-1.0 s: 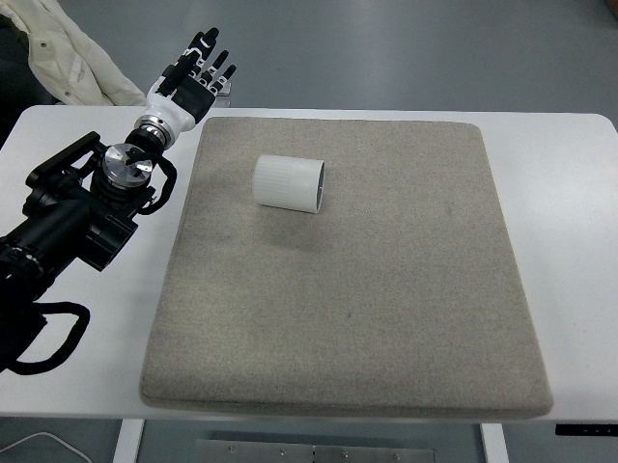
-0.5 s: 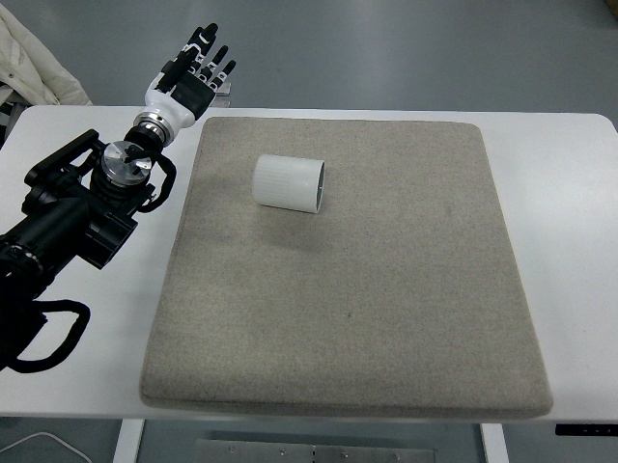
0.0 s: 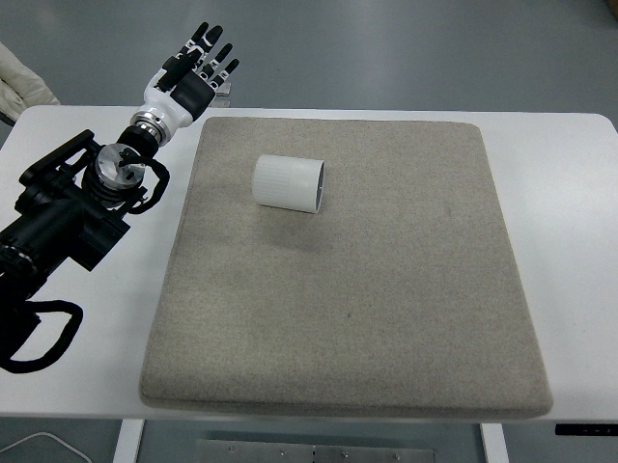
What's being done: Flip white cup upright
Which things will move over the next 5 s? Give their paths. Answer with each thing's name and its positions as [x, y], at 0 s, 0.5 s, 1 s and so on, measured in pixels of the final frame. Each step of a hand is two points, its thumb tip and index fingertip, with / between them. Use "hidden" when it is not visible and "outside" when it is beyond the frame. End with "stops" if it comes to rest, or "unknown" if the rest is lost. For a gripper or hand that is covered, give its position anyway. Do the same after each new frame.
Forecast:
white cup: [289, 183] [289, 183] [289, 183] [289, 183] [289, 183] [289, 183] [288, 184] [288, 180] [295, 144] [310, 118] [304, 116]
black and white robot hand: [218, 28]/[205, 24] [278, 43]/[264, 7] [299, 77]/[303, 24] [282, 135]/[310, 81] [271, 185]/[319, 131] [284, 203]/[333, 152] [292, 216]/[340, 168] [293, 214]/[339, 167] [307, 178]/[344, 129] [327, 141]/[352, 86] [319, 128]/[335, 70]

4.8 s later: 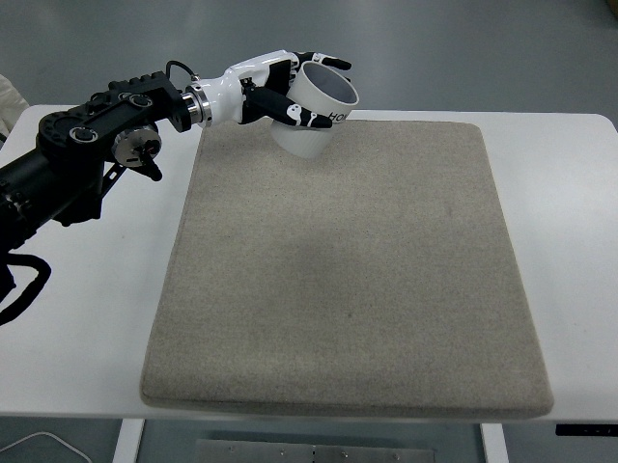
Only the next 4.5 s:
white cup: [314, 109] [288, 127] [271, 146] [266, 153] [272, 155] [281, 159] [282, 174] [280, 181] stops
black and white robot hand: [330, 123]/[350, 67] [301, 136]/[312, 76] [283, 155]/[291, 96] [280, 162]/[287, 105] [287, 165]/[292, 108] [298, 170]/[299, 112] [301, 176]/[299, 110] [294, 150]/[290, 81] [270, 95]/[255, 29] [222, 47]/[191, 5]

